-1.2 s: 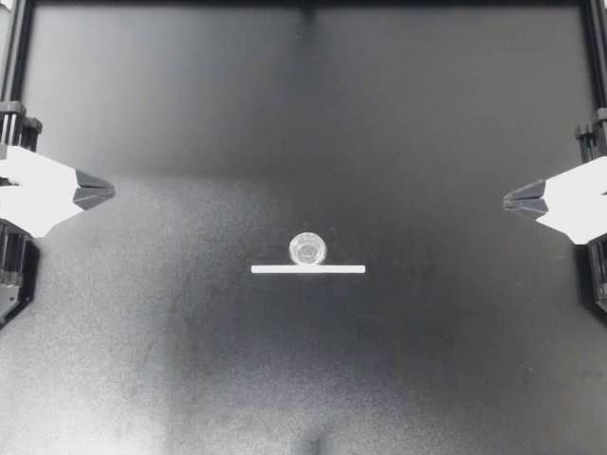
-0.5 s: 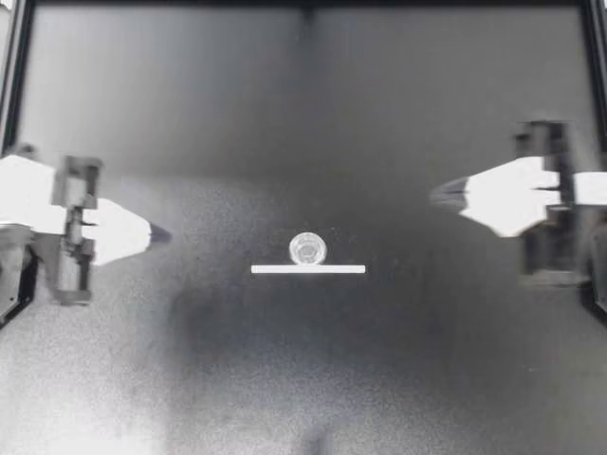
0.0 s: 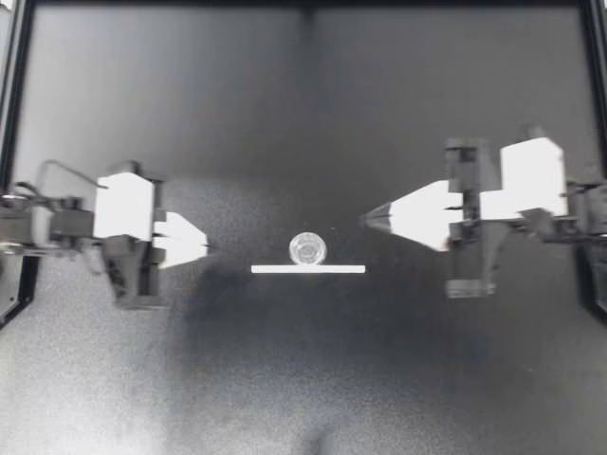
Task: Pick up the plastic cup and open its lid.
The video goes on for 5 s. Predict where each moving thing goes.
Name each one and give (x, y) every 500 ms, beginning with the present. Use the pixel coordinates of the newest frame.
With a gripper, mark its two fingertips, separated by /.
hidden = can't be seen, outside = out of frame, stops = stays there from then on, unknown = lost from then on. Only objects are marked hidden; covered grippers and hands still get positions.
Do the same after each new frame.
clear plastic cup with lid: (307, 249) (307, 249) (307, 249) (307, 249) (305, 252) (308, 252) (306, 250) (304, 244) (300, 232) (301, 221) (302, 211)
robot's left gripper: (228, 258)/(228, 258) (253, 237)/(253, 289) (285, 236)/(286, 284) (298, 238)/(299, 285) (302, 239)/(303, 286) (310, 240)/(311, 287) (312, 246)/(313, 281) (313, 249)/(314, 278) (303, 226)/(304, 258) (303, 212)/(303, 244) (304, 209)/(303, 241)
robot's right gripper: (373, 221)/(373, 221) (340, 236)/(340, 236) (326, 247)/(326, 247) (327, 248)/(327, 248) (337, 254)/(337, 254) (333, 254)/(333, 254) (331, 254)/(331, 254) (334, 249)/(334, 249) (354, 225)/(354, 221) (352, 237)/(350, 200) (337, 232)/(336, 197)

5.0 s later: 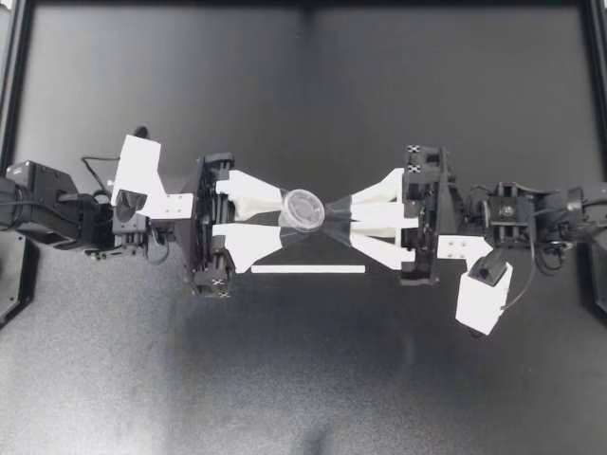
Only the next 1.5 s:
robot's left gripper: (304, 209)/(303, 241) (304, 209)/(303, 241) (304, 217)/(304, 249) (300, 221)/(298, 257)
robot's right gripper: (337, 232)/(336, 197) (332, 228)/(332, 190) (360, 200)/(370, 159) (366, 219)/(373, 171)

